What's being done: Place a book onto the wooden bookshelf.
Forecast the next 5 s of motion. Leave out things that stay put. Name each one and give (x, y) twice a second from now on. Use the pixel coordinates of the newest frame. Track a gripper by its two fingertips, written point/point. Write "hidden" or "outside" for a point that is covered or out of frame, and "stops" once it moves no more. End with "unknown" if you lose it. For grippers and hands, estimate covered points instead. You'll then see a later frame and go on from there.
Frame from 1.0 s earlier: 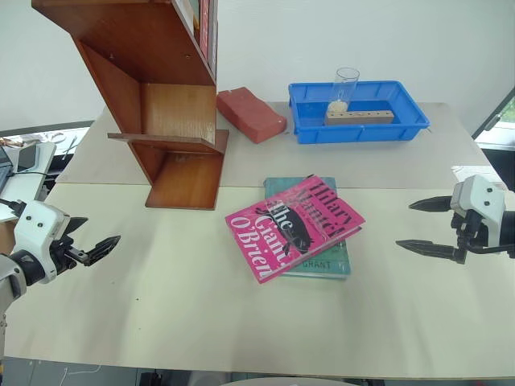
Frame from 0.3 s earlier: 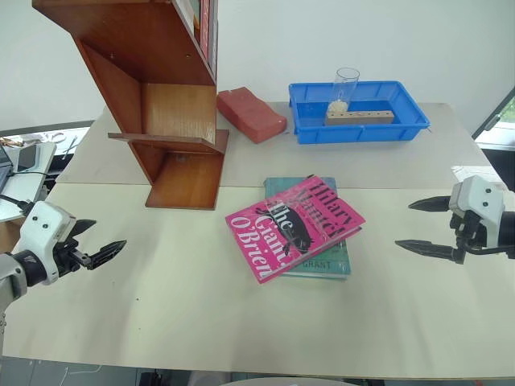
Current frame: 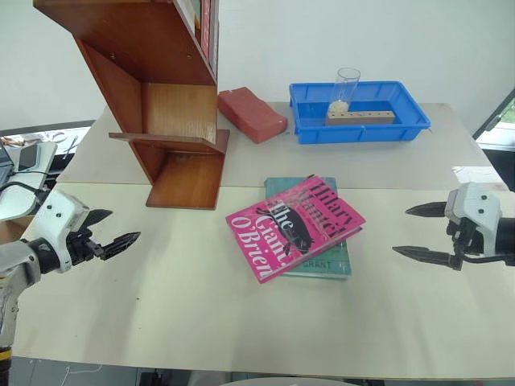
pink hardcover book: (293, 227) (293, 227) (297, 227) (301, 235) (302, 239) (302, 239) (299, 239) (282, 240) (281, 231) (247, 190) (214, 153)
left gripper: (113, 211)/(141, 232) (204, 194)/(207, 196) (237, 215)/(239, 218) (243, 245)/(243, 249) (245, 240)/(245, 242) (253, 236)/(246, 247) (270, 236)/(258, 253) (270, 242)/(265, 250) (265, 240)/(261, 248) (234, 197)/(230, 206) (204, 154)/(201, 163)
right gripper: (405, 211)/(392, 248) (376, 239)/(375, 241) (351, 230)/(350, 232) (349, 218)/(349, 220) (351, 207)/(350, 209) (359, 219)/(359, 221) (340, 224)/(340, 226) (321, 225)/(321, 228) (327, 223)/(327, 225) (338, 197)/(338, 200) (340, 170)/(340, 173)

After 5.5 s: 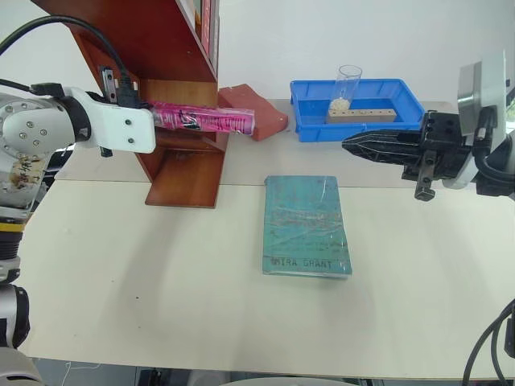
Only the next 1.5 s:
pink hardcover book: (182, 117) (170, 124) (165, 125) (164, 125)
left gripper: (174, 110)/(172, 120) (166, 116)/(164, 129) (126, 98)/(138, 139) (108, 86)/(132, 141)

